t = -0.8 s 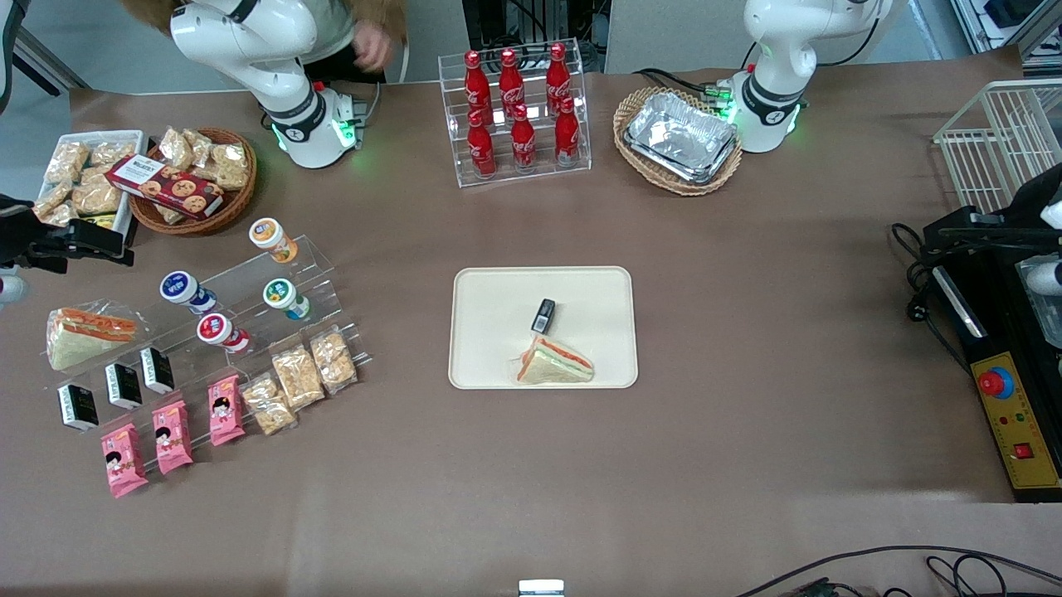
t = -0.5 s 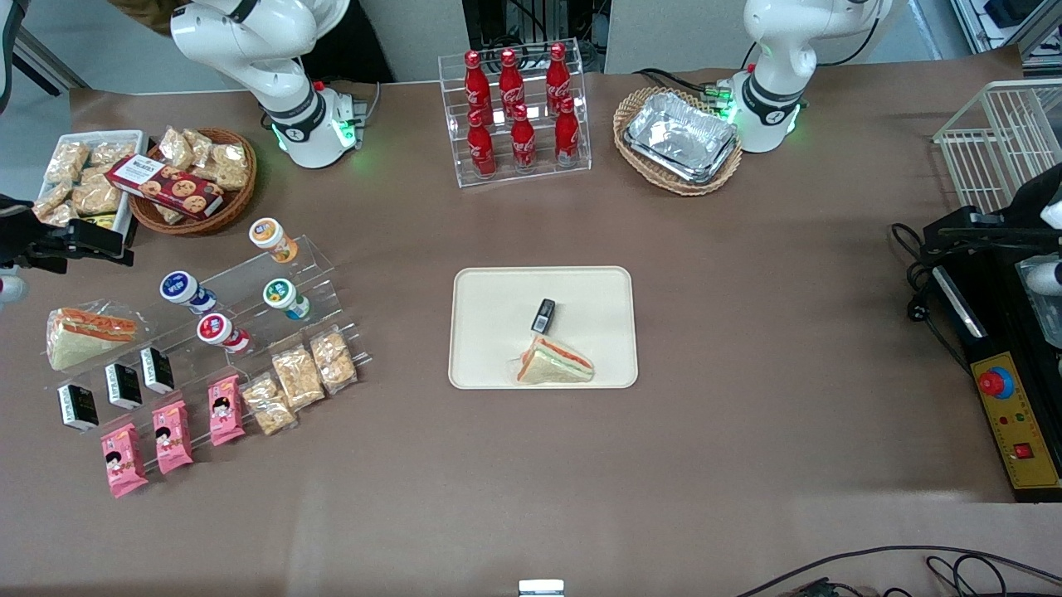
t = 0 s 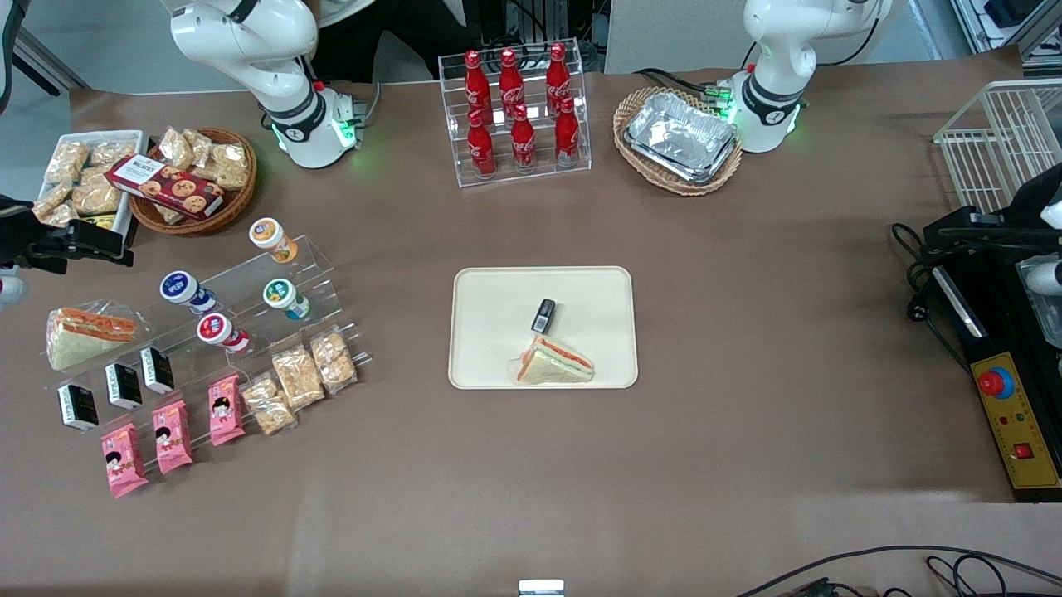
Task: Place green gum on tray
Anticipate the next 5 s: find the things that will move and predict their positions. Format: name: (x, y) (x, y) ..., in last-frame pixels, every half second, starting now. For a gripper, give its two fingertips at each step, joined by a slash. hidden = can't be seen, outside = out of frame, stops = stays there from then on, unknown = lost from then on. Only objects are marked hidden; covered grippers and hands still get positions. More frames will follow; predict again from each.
green gum bottle: (285, 298) (285, 298) (285, 298) (285, 298) (285, 298) (285, 298) (285, 298) (285, 298) (270, 295) (244, 281) (220, 248)
gripper: (71, 268)/(131, 261) (77, 266)/(136, 259) (111, 258)/(165, 250) (168, 270)/(220, 262) (217, 287)/(265, 279) (246, 302)/(291, 294) (253, 303)/(297, 296) (265, 302)/(296, 296) (263, 302)/(290, 296) (217, 283)/(249, 276) (188, 241)/(223, 232)

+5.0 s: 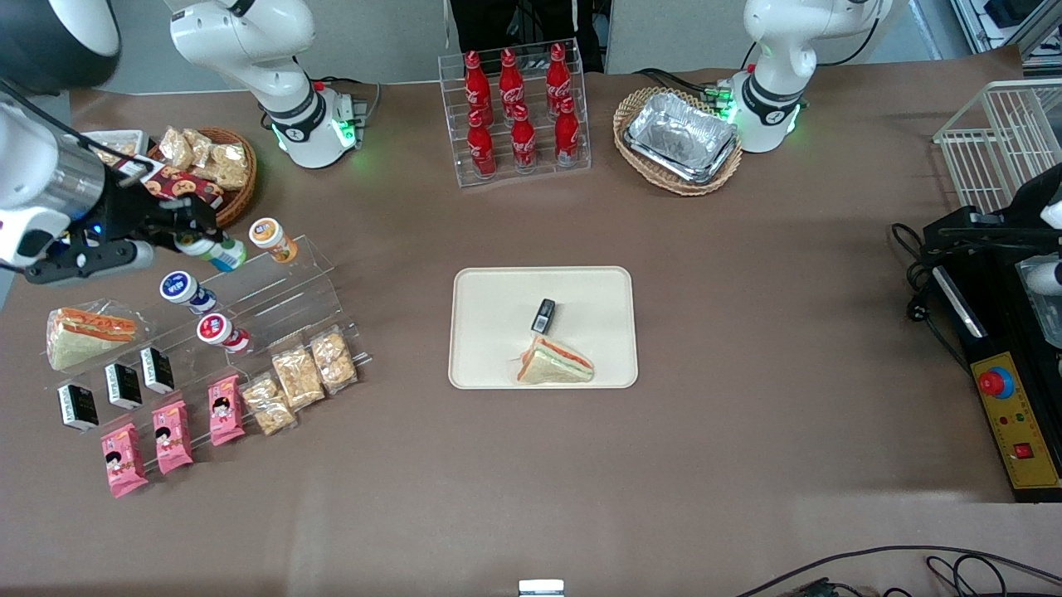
green gum bottle: (212, 250) (321, 217) (437, 255) (473, 284) (480, 289) stops
gripper: (186, 244)/(221, 235) (296, 208)/(331, 204) (420, 249)/(452, 248) (457, 276)/(485, 276) (469, 286)/(495, 286) (470, 288)/(496, 289) (467, 289)/(497, 290) (438, 295)/(481, 297) (349, 295)/(400, 295) (224, 277)/(280, 272) (130, 270)/(188, 264)

